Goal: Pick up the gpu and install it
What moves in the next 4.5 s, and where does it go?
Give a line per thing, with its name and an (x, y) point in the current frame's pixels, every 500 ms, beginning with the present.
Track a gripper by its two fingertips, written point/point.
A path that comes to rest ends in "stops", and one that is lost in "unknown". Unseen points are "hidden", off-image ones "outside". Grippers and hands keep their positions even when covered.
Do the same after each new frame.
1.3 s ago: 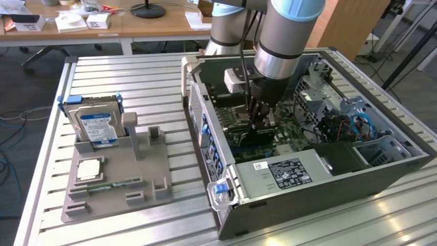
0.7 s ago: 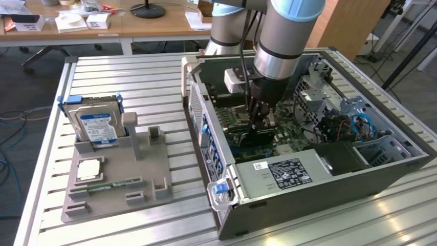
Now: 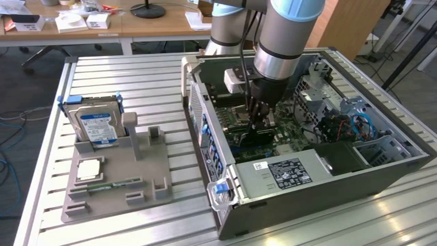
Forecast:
gripper: (251, 132)/(251, 132) (251, 132)/(251, 132) (251, 132)/(251, 132) (251, 132)/(251, 132) (252, 130)/(252, 130) (253, 127)/(253, 127) (254, 123)/(254, 123) (256, 119)/(256, 119) (257, 115)/(257, 115) (258, 110)/(258, 110)

